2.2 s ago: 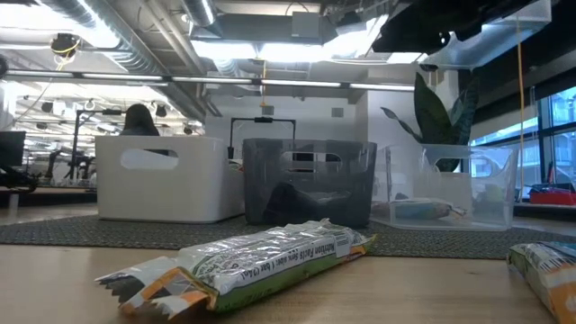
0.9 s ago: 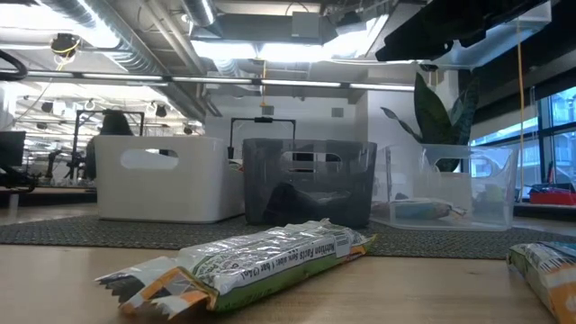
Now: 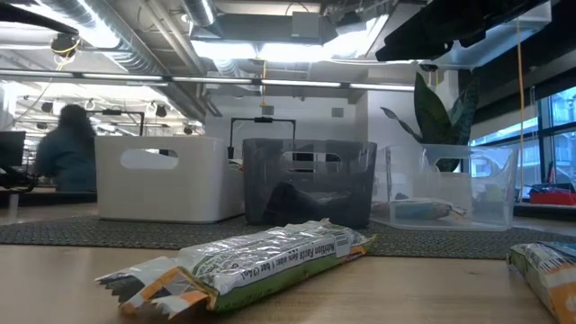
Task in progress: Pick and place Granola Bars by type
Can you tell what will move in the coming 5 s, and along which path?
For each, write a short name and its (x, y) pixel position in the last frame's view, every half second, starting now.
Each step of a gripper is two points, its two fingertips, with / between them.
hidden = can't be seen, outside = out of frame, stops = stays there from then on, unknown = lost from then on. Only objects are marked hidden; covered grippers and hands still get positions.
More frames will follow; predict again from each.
green and red granola bar: hidden hidden hidden hidden hidden (92, 104) (167, 101) (198, 138) (191, 154) (183, 163) hidden
robot's left gripper: outside outside outside outside outside (143, 113)/(143, 113) (189, 99)/(193, 101) (218, 136)/(224, 138) (212, 143)/(218, 146) (211, 129)/(221, 134) (206, 80)/(213, 84)
robot's right gripper: (387, 44)/(378, 56) (387, 43)/(378, 56) (387, 43)/(378, 56) (387, 44)/(378, 56) (387, 44)/(377, 56) (387, 45)/(377, 55) (387, 45)/(377, 55) (389, 49)/(378, 58) (390, 51)/(379, 60) (386, 40)/(376, 52) outside

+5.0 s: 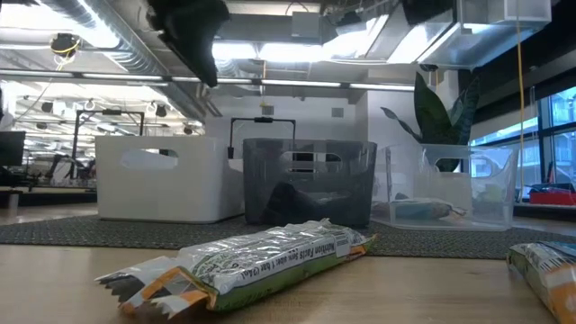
blue and orange granola bar: (553, 274) (553, 274) (553, 274) (553, 274) (553, 276) (553, 285) (536, 284) (527, 276) (503, 269) (500, 268) (517, 259)
robot's left gripper: (206, 80)/(213, 84) (231, 25)/(228, 6) outside (227, 4)/outside (227, 4)/outside (227, 4)/outside (227, 4)/outside (227, 4)/outside (226, 6)/outside (224, 13)/outside (224, 14)/outside
robot's right gripper: outside outside/(411, 7) outside/(441, 156) outside/(468, 243) outside/(484, 284) outside/(512, 294) outside/(520, 296) outside/(522, 281) (501, 92)/(448, 103) (566, 215)/(480, 212) outside/(514, 276)

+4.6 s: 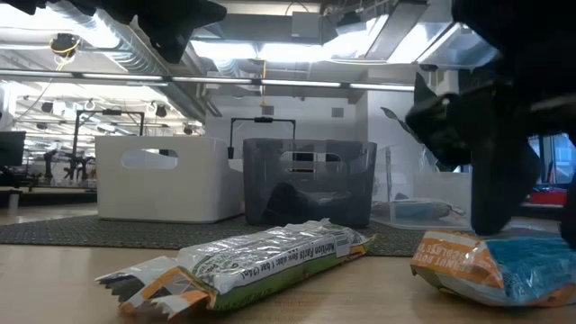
blue and orange granola bar: (500, 268) (520, 258) (530, 236) (516, 255) (509, 264) (509, 264) (502, 261) (504, 236) (500, 161) (446, 113) (434, 151)
robot's right gripper: outside/(487, 226) outside/(514, 276) outside/(527, 271) (469, 131)/(443, 136) (555, 189)/(499, 193) outside/(488, 203) outside/(504, 274) outside/(518, 279) (525, 135)/(485, 147) (406, 110)/(409, 113) (402, 177)/(406, 174)

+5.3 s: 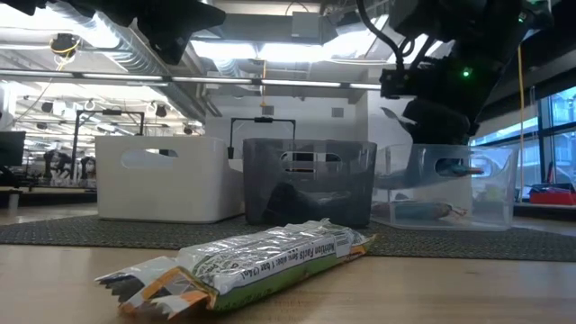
blue and orange granola bar: (426, 176) (431, 198) (434, 212) stops
green, white and orange granola bar: (243, 267) (243, 267) (243, 267) (243, 267) (243, 267) (243, 267) (250, 251) (244, 245) (235, 243) (225, 240) (225, 221)
robot's right gripper: (406, 184)/(410, 181) (414, 184)/(417, 178) (401, 133)/(398, 130) outside (354, 41)/(300, 63) (342, 148)/(273, 153) (323, 251)/(260, 231) (311, 261)/(259, 249) (303, 259)/(262, 250) (299, 259)/(266, 252) (296, 237)/(267, 235)

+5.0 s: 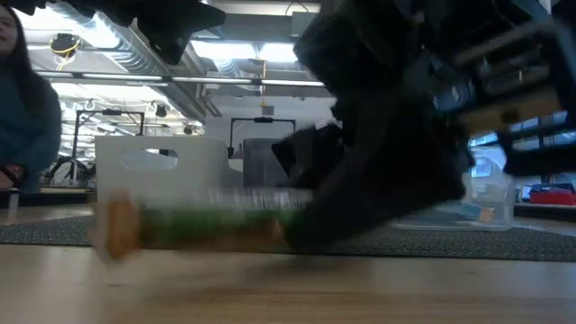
green, white and orange granola bar: (225, 221) (325, 145) (395, 121) (411, 161) (412, 174) (422, 190) stops
robot's left gripper: (223, 18)/outside (223, 17)/outside (223, 17)/outside (223, 17)/outside (223, 17)/outside (223, 17)/outside (223, 17)/outside (223, 17)/outside (224, 17)/outside (229, 24)/(222, 9) (230, 28)/(224, 13)
robot's right gripper: (296, 237)/(267, 235) (347, 82)/(326, 100) (404, 118)/(407, 118) (412, 173)/(419, 170) (414, 179)/(421, 177) (416, 182)/(425, 178) (429, 87)/(424, 105) (445, 42)/(455, 60) outside/(450, 4) (459, 6)/(479, 11) (445, 34)/(465, 32)

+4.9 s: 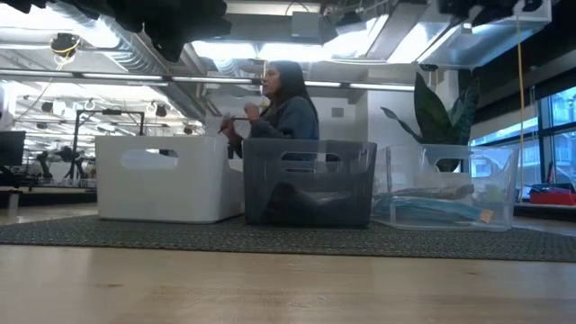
robot's right gripper: (451, 25)/(472, 24) (434, 72)/(453, 72) (448, 91)/(467, 85) (443, 104)/(460, 95) (427, 132)/(445, 128) (430, 153)/(448, 150) (428, 167)/(448, 164) (423, 193)/(443, 191) (443, 193)/(462, 189) (445, 209)/(465, 207) (444, 210)/(464, 207)

